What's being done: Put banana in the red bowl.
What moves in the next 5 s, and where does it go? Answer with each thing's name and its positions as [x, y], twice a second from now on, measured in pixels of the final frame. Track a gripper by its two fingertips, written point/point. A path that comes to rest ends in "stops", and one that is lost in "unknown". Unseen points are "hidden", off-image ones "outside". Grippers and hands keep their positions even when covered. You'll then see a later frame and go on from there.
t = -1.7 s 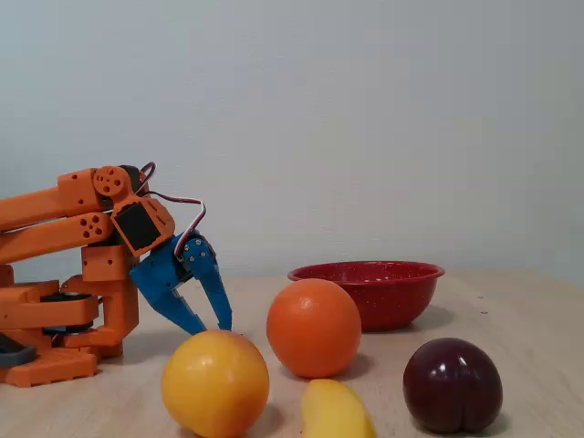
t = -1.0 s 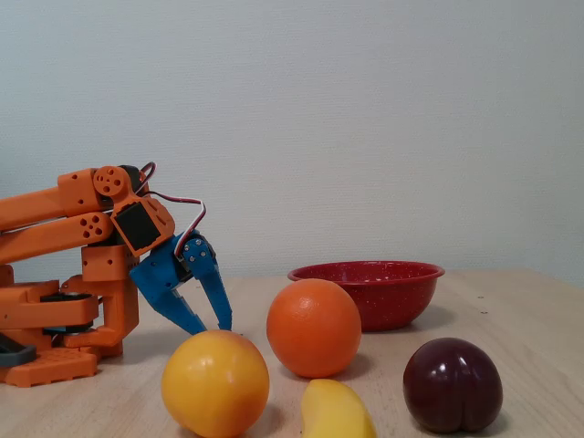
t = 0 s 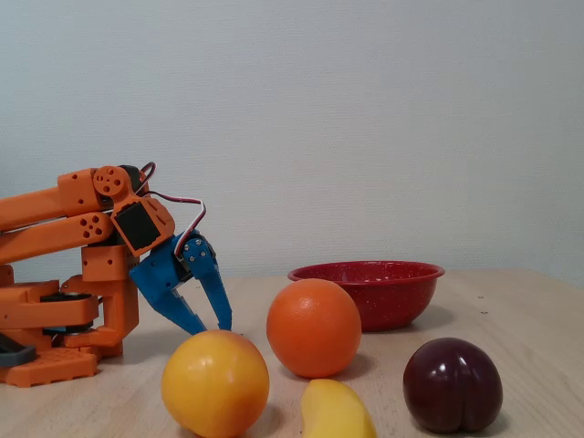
gripper: [214, 357]/[214, 357] [216, 330]/[216, 330] [231, 290]/[231, 290] [251, 245]/[251, 245] [258, 217]/[264, 213] [251, 233]/[282, 220] [216, 304]/[277, 293] [219, 359]/[307, 344] [234, 408]/[345, 394] outside/[377, 428] outside

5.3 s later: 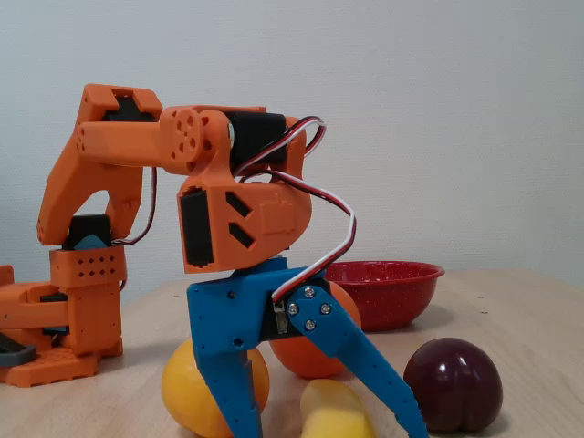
yellow banana: [338, 422] [338, 422] [334, 422] [320, 423] [314, 421] [313, 420] [319, 416] [323, 410] [330, 400] [342, 326] [354, 252]
yellow-orange peach: [215, 384] [215, 384] [210, 385] [188, 387] [180, 389] [191, 387] [212, 384] [200, 386] [182, 389] stops
gripper: outside outside outside outside outside outside outside outside [311, 433]/[378, 431] [335, 366]/[399, 357] [348, 274]/[405, 257]

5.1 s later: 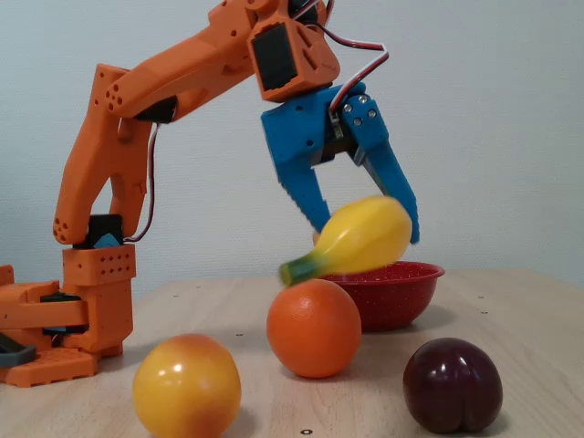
yellow banana: [356, 237] [352, 195] [325, 189] [314, 197] [325, 226] [342, 243] [360, 259] [361, 266] [351, 266] stops
gripper: [351, 263]/[405, 246] [344, 220]/[383, 205] [322, 213]/[353, 198] [311, 218]/[333, 204] [319, 244]/[340, 232] [335, 257]/[355, 246] [336, 273]/[355, 264] [337, 263]/[375, 244] [358, 244]/[375, 232] [365, 212]/[365, 212] [327, 217]/[327, 217]

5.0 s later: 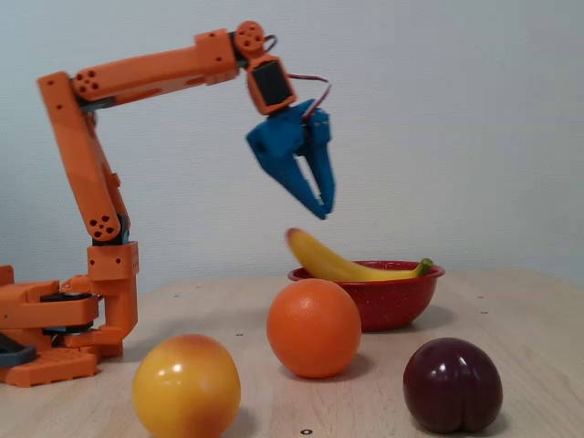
gripper: [327, 217]/[327, 217] [269, 245]/[269, 245] [230, 286]/[230, 286] [220, 320]/[220, 320] [219, 351]/[219, 351] stops

